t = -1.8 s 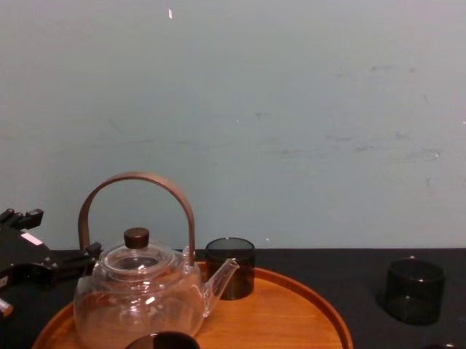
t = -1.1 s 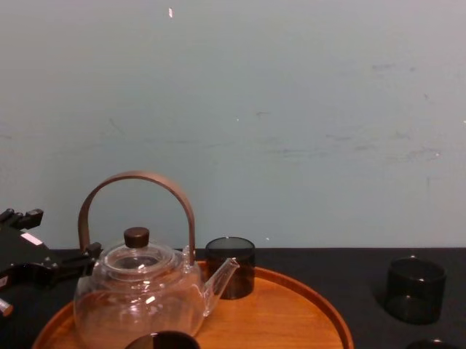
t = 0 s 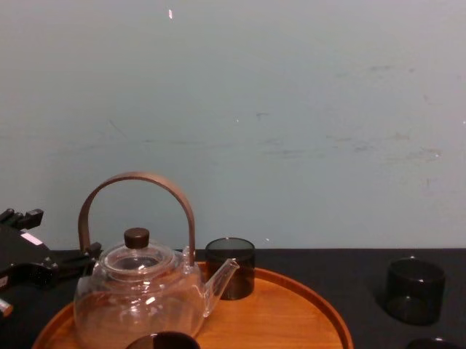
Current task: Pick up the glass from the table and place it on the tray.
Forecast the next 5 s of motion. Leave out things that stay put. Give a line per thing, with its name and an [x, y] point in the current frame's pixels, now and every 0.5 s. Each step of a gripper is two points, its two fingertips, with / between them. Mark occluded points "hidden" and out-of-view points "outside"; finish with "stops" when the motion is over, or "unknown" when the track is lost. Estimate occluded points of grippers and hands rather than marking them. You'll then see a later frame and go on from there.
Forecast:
smoky glass cup: [436, 347] [410, 334] [359, 311] [326, 312] [303, 315] [291, 321] [279, 327] [269, 333] [268, 339] [264, 342] [263, 343]
right gripper: outside [418, 318]/[370, 348] [367, 292]/[322, 331] [336, 293]/[289, 333] [315, 297]/[267, 337] [303, 304]/[256, 341] [291, 310]/[245, 346] [281, 318]/[236, 348] [279, 327]/[235, 348] [275, 332]/[231, 348] [273, 334]/[230, 348]

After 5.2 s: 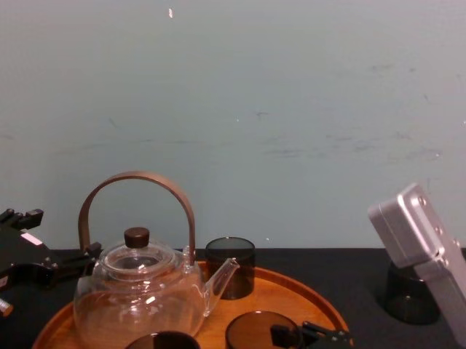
right gripper: [274, 334]/[230, 348] [276, 333]/[229, 348] [282, 338]/[233, 348] [318, 339]/[271, 348] [381, 327]/[335, 343] [455, 289]/[413, 317] [465, 272]/[447, 297] [465, 265]/[439, 286] [465, 268]/[420, 286] [453, 268]/[408, 286] [440, 268]/[396, 287]

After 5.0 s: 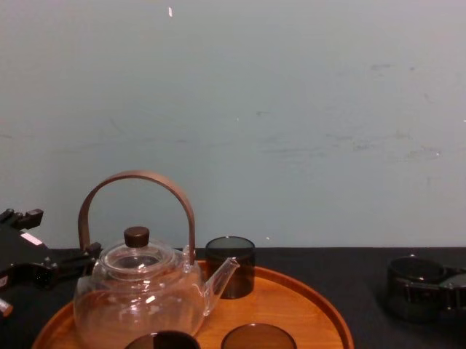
smoky glass cup: [414, 290] [414, 290] [414, 290] [415, 289] [417, 288] [419, 279] [407, 264] [375, 256] [342, 248] [315, 259] [289, 275]
right gripper: [440, 268]/[396, 287] [434, 267]/[392, 285] [430, 267]/[389, 284] [427, 267]/[390, 283] [427, 266]/[391, 281] [431, 258]/[393, 273] [423, 245]/[382, 259] [390, 237]/[349, 251] [358, 228]/[317, 243] [331, 238]/[290, 255] [305, 252]/[264, 271]

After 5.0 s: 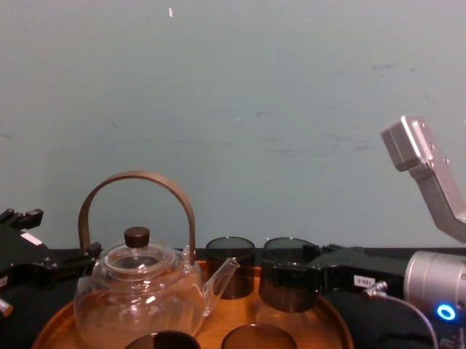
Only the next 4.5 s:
smoky glass cup: [289, 275] [285, 287] [284, 291] [284, 296] [285, 298] [285, 301] stops
right gripper: [305, 252]/[264, 271] [300, 266]/[260, 284] [299, 270]/[258, 288] [299, 273]/[258, 293] [300, 275]/[259, 295] [301, 274]/[258, 296] [305, 276]/[260, 298] [313, 285]/[270, 307] [340, 290]/[297, 311] [398, 271]/[353, 289]

